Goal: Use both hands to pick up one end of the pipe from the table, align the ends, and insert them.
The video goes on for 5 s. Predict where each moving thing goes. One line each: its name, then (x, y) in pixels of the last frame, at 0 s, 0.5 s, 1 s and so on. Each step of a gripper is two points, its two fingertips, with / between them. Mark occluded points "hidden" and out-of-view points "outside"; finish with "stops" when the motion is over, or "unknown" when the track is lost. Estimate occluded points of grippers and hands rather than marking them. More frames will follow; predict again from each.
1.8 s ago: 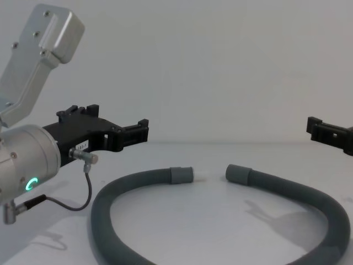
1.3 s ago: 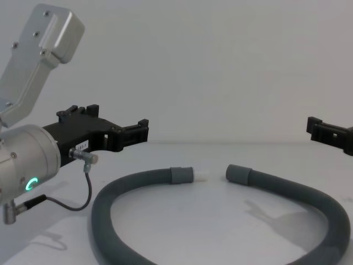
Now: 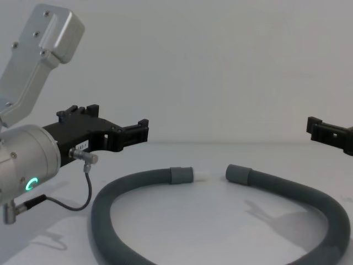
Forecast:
robot's left gripper: (99, 107)/(146, 123) (99, 107)/(146, 123) (99, 107)/(146, 123) (106, 113)/(150, 129) (115, 112)/(153, 131) (121, 116)/(153, 137) (122, 127)/(149, 149) (130, 132)/(155, 154) (136, 136)/(160, 158) (147, 139)/(169, 161) (158, 144)/(179, 165)

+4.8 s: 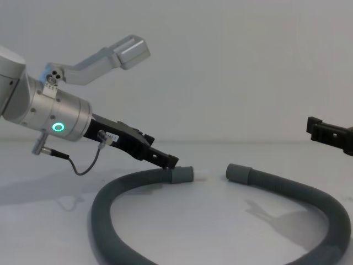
robot's left gripper: (155, 141)/(176, 162) (164, 149)/(185, 170) (168, 153)/(188, 175) (169, 154)/(189, 176) (173, 157)/(193, 179) (173, 162)/(192, 184) (175, 166)/(190, 184) (178, 171)/(185, 179) stops
robot's right gripper: (307, 122)/outside (307, 122)/outside (307, 122)/outside (307, 122)/outside (307, 122)/outside (307, 122)/outside (307, 122)/outside (307, 122)/outside (307, 122)/outside (307, 122)/outside (289, 116)/(338, 104)

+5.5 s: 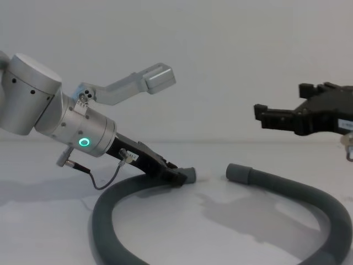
robot's right gripper: (254, 109)/(296, 87) (246, 120)/(282, 94) (259, 154)/(290, 130) (270, 168)/(302, 146) (277, 183)/(309, 163) (280, 192)/(311, 172) (276, 185)/(309, 170) (277, 189)/(309, 175) (279, 191)/(308, 179) (286, 189)/(302, 183) (292, 187)/(299, 184)

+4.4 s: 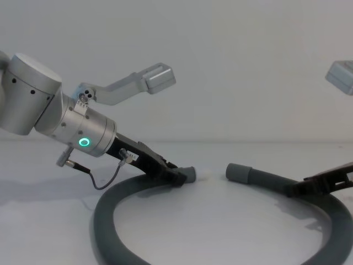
gray corrugated hose: (222, 220) (223, 219) (223, 219) (223, 219) (223, 216) (225, 208) (226, 200) (229, 193) (230, 186) (228, 183) (227, 181)
robot's left gripper: (177, 171)/(184, 179) (177, 171)/(184, 179) (177, 171)/(184, 179) (177, 171)/(184, 179) (177, 170)/(184, 178) (178, 162)/(185, 171) (177, 144)/(183, 153) (183, 126)/(189, 136) (192, 102)/(197, 113) (189, 90)/(193, 101) (189, 85)/(193, 97)
robot's right gripper: (285, 190)/(303, 182) (292, 188)/(299, 184) (292, 187)/(299, 185) (292, 187)/(299, 184) (292, 179)/(297, 177) (294, 155)/(296, 154) (302, 149)/(303, 148) (307, 145)/(308, 145) (312, 138)/(313, 137) (319, 140)/(320, 140) (325, 140)/(326, 140)

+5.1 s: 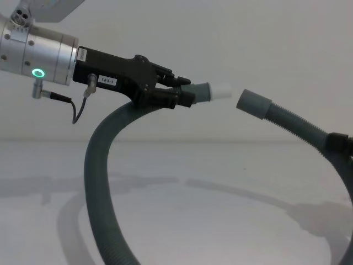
robot's left gripper: (191, 85)/(194, 97) (190, 89)/(192, 101) (184, 87)/(186, 100) (189, 89)/(189, 101) (192, 90)/(192, 103) (194, 89)/(193, 102) (196, 89)/(194, 101) (197, 91)/(195, 103) (195, 95)/(192, 107) (195, 95)/(192, 108) (198, 96)/(193, 108)
robot's right gripper: (327, 139)/(328, 139) (333, 136)/(333, 135) (335, 136)/(336, 135) (335, 136)/(336, 135) (335, 135)/(335, 134) (334, 135)/(334, 134) (331, 136)/(331, 135) (329, 135)/(330, 135) (328, 135)/(329, 134) (327, 133)/(328, 132) (328, 132)/(328, 131)

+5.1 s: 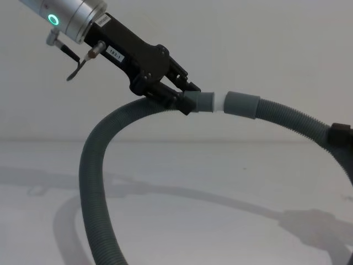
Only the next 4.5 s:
gray corrugated hose: (226, 183) (227, 182) (226, 182) (223, 184) (221, 186) (221, 187) (225, 189) (229, 191) stops
robot's left gripper: (199, 96)/(195, 108) (205, 95)/(200, 107) (209, 96)/(203, 107) (210, 101)/(203, 113) (209, 104)/(202, 116) (207, 105)/(200, 117) (216, 110)/(210, 122) (226, 112)/(221, 124) (229, 112)/(224, 124) (230, 112)/(225, 124)

